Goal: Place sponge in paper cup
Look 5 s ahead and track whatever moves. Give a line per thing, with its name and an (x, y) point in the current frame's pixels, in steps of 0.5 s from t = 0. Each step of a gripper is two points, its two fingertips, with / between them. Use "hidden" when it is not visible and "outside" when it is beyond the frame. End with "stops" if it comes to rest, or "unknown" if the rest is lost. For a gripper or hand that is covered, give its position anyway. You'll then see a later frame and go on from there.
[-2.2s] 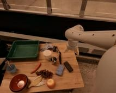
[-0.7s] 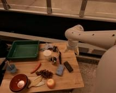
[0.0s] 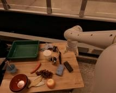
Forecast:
blue sponge: (60, 70) (60, 70) (60, 70) (60, 70) (60, 70) (60, 70) (60, 70) (60, 70) (60, 70) (61, 69) (62, 63)
robot's right gripper: (66, 53)/(78, 55) (62, 60)/(74, 60) (58, 65)/(70, 65) (55, 68)/(68, 68) (56, 68)/(68, 68) (56, 68)/(68, 68) (56, 68)/(68, 70) (56, 67)/(67, 69) (59, 68)/(64, 69) (62, 67)/(63, 67) (65, 62)/(66, 62)

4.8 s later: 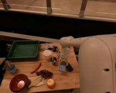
blue sponge: (63, 66) (62, 59) (55, 52) (52, 49) (50, 48) (46, 47) (45, 47) (47, 48) (48, 49) (48, 50) (47, 51)
robot's right gripper: (64, 64)/(65, 64) (63, 57)/(64, 57) (57, 49)/(58, 49) (54, 47)/(54, 47) (53, 46)/(53, 46) (48, 44)/(48, 43) (46, 44)/(47, 44) (48, 45)/(49, 45) (50, 46)/(50, 46) (49, 47)/(50, 47) (48, 48)/(49, 48)

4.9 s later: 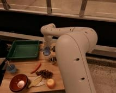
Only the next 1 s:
robot's right gripper: (48, 48)/(49, 48) (46, 49)/(49, 49) (42, 49)/(53, 49)

